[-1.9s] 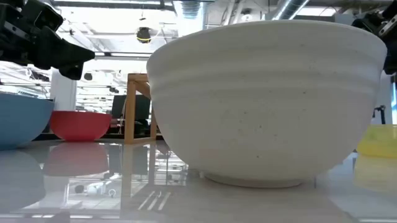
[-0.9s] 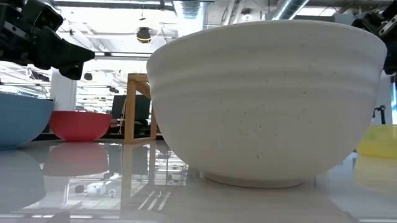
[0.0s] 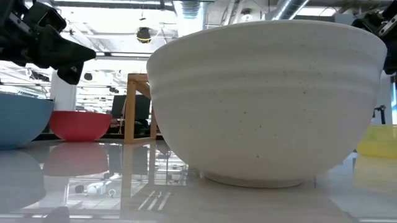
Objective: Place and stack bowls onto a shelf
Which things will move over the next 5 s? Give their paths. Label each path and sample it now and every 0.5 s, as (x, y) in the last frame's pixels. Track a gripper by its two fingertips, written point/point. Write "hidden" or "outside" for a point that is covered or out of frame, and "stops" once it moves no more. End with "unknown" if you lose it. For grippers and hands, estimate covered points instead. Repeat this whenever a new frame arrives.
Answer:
robot's left gripper: (94, 55)/(94, 55) (103, 59)/(103, 59) (103, 54)/(103, 54) (102, 57)/(102, 57) (105, 51)/(104, 47) (107, 46)/(107, 42) (110, 66)/(111, 63) (110, 62)/(111, 59) (110, 62)/(111, 59) (107, 63)/(110, 60) (109, 57)/(112, 55)
robot's right gripper: (319, 58)/(318, 59) (319, 58)/(318, 59) (319, 58)/(318, 59) (312, 62)/(312, 63) (307, 68)/(307, 69) (311, 81)/(316, 85) (311, 91)/(324, 93) (320, 114)/(332, 114) (327, 128)/(339, 126) (329, 130)/(342, 129) (332, 146)/(343, 144)

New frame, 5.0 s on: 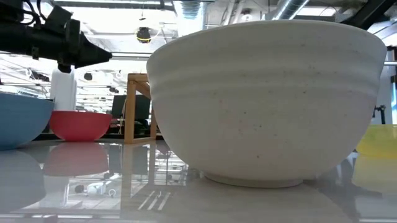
robot's left gripper: (109, 57)/(112, 55) (110, 57)/(112, 54) (111, 52)/(113, 49) (112, 49)/(113, 46) (112, 50)/(113, 47) (112, 51)/(113, 48) (121, 47)/(119, 44) (151, 54)/(151, 52) (163, 62)/(163, 62) (160, 68)/(161, 69) (160, 67)/(161, 67)
robot's right gripper: (332, 146)/(343, 144) (330, 130)/(331, 130) (307, 83)/(308, 84) (270, 69)/(270, 69) (259, 79)/(261, 80) (261, 59)/(271, 61) (266, 60)/(276, 68) (265, 111)/(278, 114) (257, 131)/(270, 133) (265, 133)/(265, 134) (262, 80)/(262, 80)

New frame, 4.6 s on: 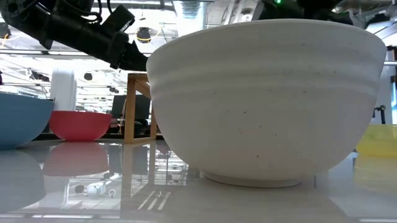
yellow bowl: (382, 141) (382, 141) (382, 141) (382, 141) (382, 141) (382, 141) (382, 141) (382, 141) (380, 138) (329, 93) (247, 20)
robot's left gripper: (160, 68)/(161, 69) (161, 67)/(162, 67) (160, 67)/(161, 67) (158, 67)/(160, 68) (156, 68)/(159, 69) (152, 77)/(154, 79) (157, 70)/(159, 70) (161, 61)/(163, 61) (161, 63)/(162, 63) (165, 53)/(166, 52) (199, 22)/(194, 23)
robot's right gripper: (266, 131)/(266, 131) (262, 67)/(262, 67) (262, 43)/(262, 44) (267, 62)/(269, 62) (264, 58)/(272, 63) (272, 31)/(277, 38) (335, 74)/(338, 80) (368, 130)/(373, 128) (373, 149)/(375, 148) (328, 106)/(328, 107) (263, 34)/(263, 34)

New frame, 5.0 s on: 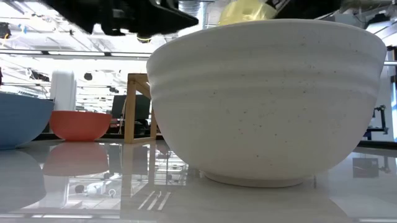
yellow bowl: (247, 20) (247, 37) hidden hidden (244, 17) (250, 24) hidden hidden hidden hidden hidden
robot's left gripper: (199, 22)/(194, 23) (224, 24)/(213, 26) (230, 47)/(224, 49) (226, 60)/(225, 60) (236, 37)/(236, 37) (239, 15)/(239, 15) (252, 40)/(252, 40) (245, 47)/(245, 47) (244, 46)/(242, 46) (215, 47)/(209, 42) (190, 21)/(182, 16)
robot's right gripper: (263, 34)/(263, 34) (277, 53)/(276, 53) (278, 59)/(277, 59) (274, 37)/(264, 40) (302, 19)/(300, 24) (307, 36)/(307, 40) (308, 35)/(308, 39) (311, 34)/(311, 38) (312, 36)/(312, 40) (344, 53)/(343, 59) outside

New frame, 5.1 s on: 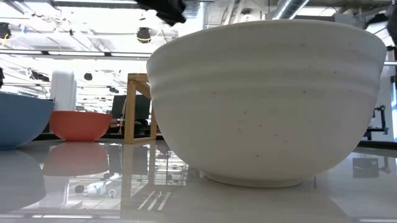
robot's left gripper: (184, 20)/(178, 15) (159, 45)/(157, 43) (162, 43)/(161, 42) (158, 58)/(156, 57) (159, 57)/(157, 57) (157, 60)/(155, 59) (157, 60)/(156, 60) (157, 60)/(156, 60) (153, 65)/(153, 65) stops
robot's right gripper: outside outside outside outside outside outside outside (282, 45)/(282, 45) (255, 33)/(256, 34) (263, 51)/(266, 52) (261, 50)/(268, 55)

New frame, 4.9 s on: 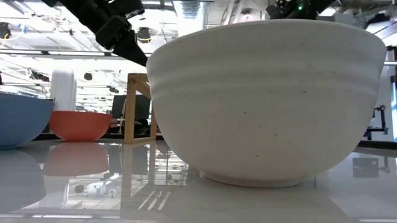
white bowl: (265, 101) (265, 101) (265, 101) (265, 101) (247, 95) (194, 91) (171, 69) (178, 42) (178, 62) stops
robot's left gripper: (152, 65)/(152, 66) (150, 70)/(149, 70) (195, 74)/(188, 67) (223, 75)/(222, 60) (218, 109)/(216, 95) (199, 122)/(199, 121) (184, 51)/(184, 51) (166, 43)/(166, 43) (167, 62)/(168, 61) (158, 56)/(164, 54) (127, 64)/(132, 64)
robot's right gripper: (260, 49)/(268, 54) (262, 40)/(267, 47) (273, 55)/(280, 59) (274, 56)/(281, 60) (278, 59)/(285, 62) (280, 57)/(287, 61) (290, 65)/(296, 68) stops

